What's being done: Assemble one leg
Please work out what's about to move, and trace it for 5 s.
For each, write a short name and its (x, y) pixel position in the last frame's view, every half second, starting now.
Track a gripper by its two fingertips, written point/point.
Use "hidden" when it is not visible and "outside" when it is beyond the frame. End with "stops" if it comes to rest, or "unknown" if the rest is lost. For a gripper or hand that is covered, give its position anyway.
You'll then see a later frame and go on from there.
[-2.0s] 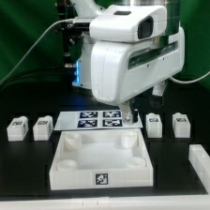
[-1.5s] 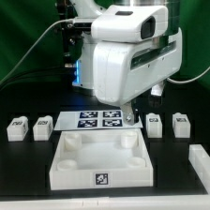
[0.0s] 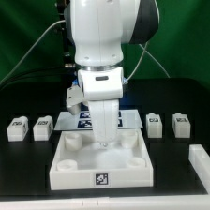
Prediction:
white square tabletop: (101, 159) (104, 160) (104, 161) (107, 163) (148, 173) (152, 176) stops
gripper: (104, 147)/(102, 130) (102, 140)/(101, 137) (102, 139)/(101, 138) (103, 140)/(103, 138) (141, 149)/(140, 148) (145, 152)/(145, 150) (146, 155)/(143, 147) (146, 160)/(142, 143) (146, 160)/(141, 143) (151, 140)/(159, 126) (164, 128)/(188, 118)

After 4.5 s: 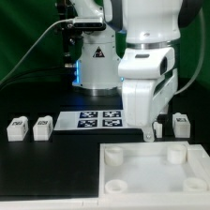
white table leg with tags: (181, 125) (181, 125) (181, 125) (181, 125) (181, 125) (181, 125) (181, 125) (181, 125) (182, 125) (183, 125) (178, 109)
gripper: (151, 140)/(159, 126) (164, 128)/(188, 118) (172, 123)/(205, 118) (171, 122)/(204, 118) (169, 118)/(201, 115) (167, 120)/(199, 119) (170, 122)/(200, 122) (171, 126)/(200, 125) (179, 126)/(192, 125) (179, 126)/(192, 125) (177, 123)/(191, 122)

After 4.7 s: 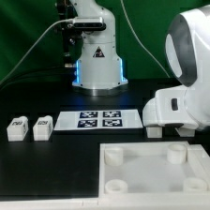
white table leg with tags: (183, 125) (174, 98) (169, 79) (175, 86) (187, 86) (186, 94) (194, 123) (195, 146) (196, 156) (196, 162) (195, 161)
gripper: (179, 126)/(192, 125) (172, 115)/(187, 113) (160, 75)/(178, 72) (165, 77)/(183, 75) (172, 78)/(192, 74) (174, 84)/(194, 81) (181, 120)/(202, 116) (182, 135)/(203, 132) (182, 145)/(203, 141) (183, 151)/(203, 148) (182, 148)/(203, 146)

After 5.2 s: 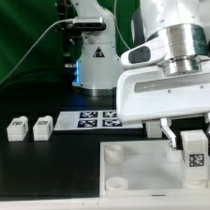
gripper: (182, 148)/(203, 146) (170, 150)/outside (169, 150)/outside (169, 150)/outside (167, 145)/outside (164, 147)/outside (168, 149)/(208, 144) (177, 147)/(199, 146) (181, 144)/(196, 151) (197, 144)/(202, 154) (198, 143)/(203, 155)

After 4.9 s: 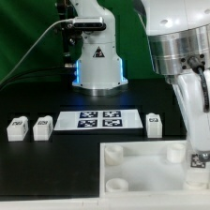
white table leg with tags: (198, 160) (196, 160) (196, 160) (196, 160) (196, 162) (197, 164) (197, 165) (197, 165) (197, 165) (196, 165) (196, 166)
gripper: (198, 143)/(203, 155) (186, 140)/outside (174, 145)/outside (179, 150)/outside (186, 149)/(205, 154) (184, 150)/(188, 158) (187, 148)/(189, 162) (180, 147)/(208, 161) (175, 157)/outside (184, 156)/(207, 157) (181, 152)/(192, 161)

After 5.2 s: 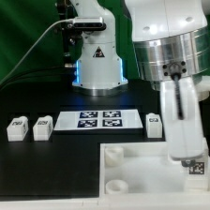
gripper: (185, 151)/(188, 161) (187, 148)/(189, 164) (178, 150)/outside (174, 163)/outside (187, 162)/(208, 165) (191, 159)/(203, 169) (195, 159)/(196, 170) (187, 154)/outside (178, 157)/outside (172, 159)/outside (185, 159)/(206, 164)

